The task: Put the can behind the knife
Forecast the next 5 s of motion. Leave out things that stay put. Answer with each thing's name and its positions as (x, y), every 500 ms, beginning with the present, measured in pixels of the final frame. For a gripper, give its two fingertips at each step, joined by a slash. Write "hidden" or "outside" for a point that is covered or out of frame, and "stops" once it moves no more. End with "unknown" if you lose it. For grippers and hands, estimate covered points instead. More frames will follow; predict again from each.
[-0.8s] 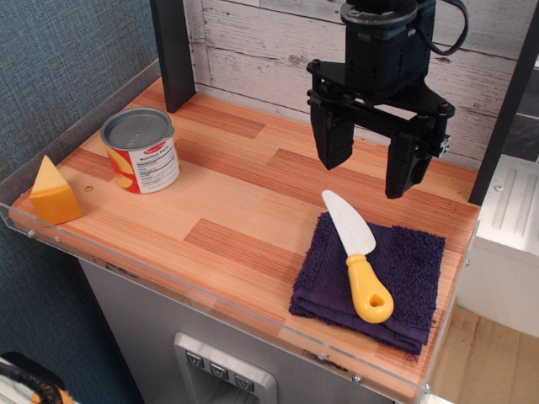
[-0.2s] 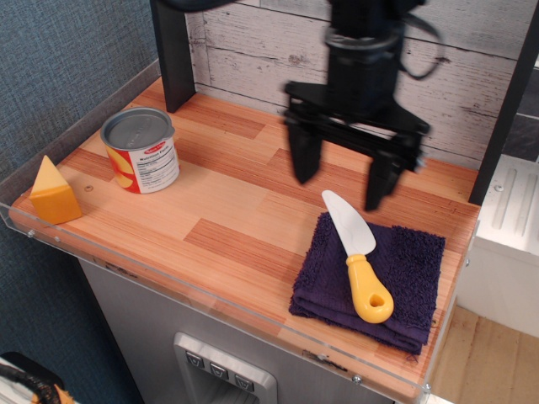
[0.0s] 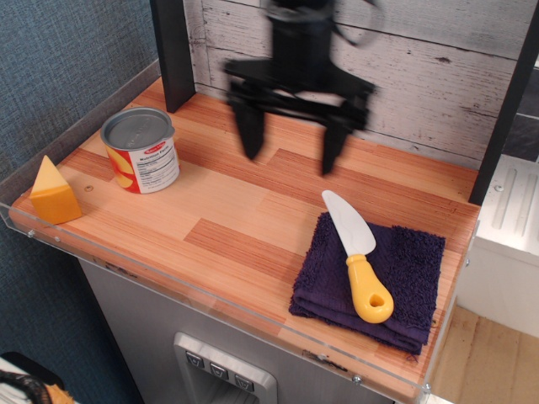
peach can: (141, 151) (141, 151) (141, 151) (141, 151) (141, 151) (158, 154) (199, 159) (257, 156) (322, 151) (358, 150) (367, 151)
black robot gripper: (253, 157)/(327, 173) (133, 139)/(204, 131) (62, 130)/(126, 107) (65, 136)/(116, 108) (69, 142)/(106, 110) (98, 151)/(129, 116) (152, 160)/(180, 124) (212, 161)/(239, 125) (277, 161)/(303, 125) (307, 161)/(337, 126) (278, 149)/(315, 117)

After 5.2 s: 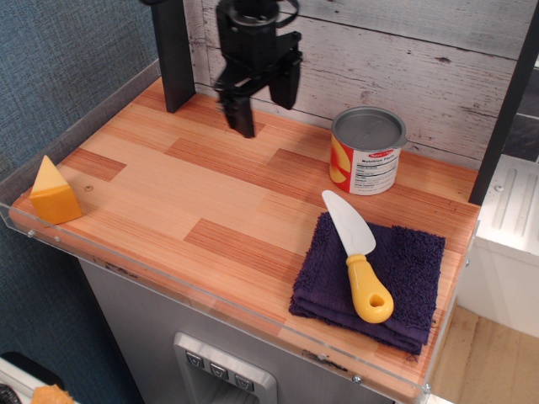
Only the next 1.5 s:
black robot gripper: (245, 136)/(285, 108) (189, 119)/(231, 102) (132, 101)/(178, 96) (76, 83)/(124, 90)

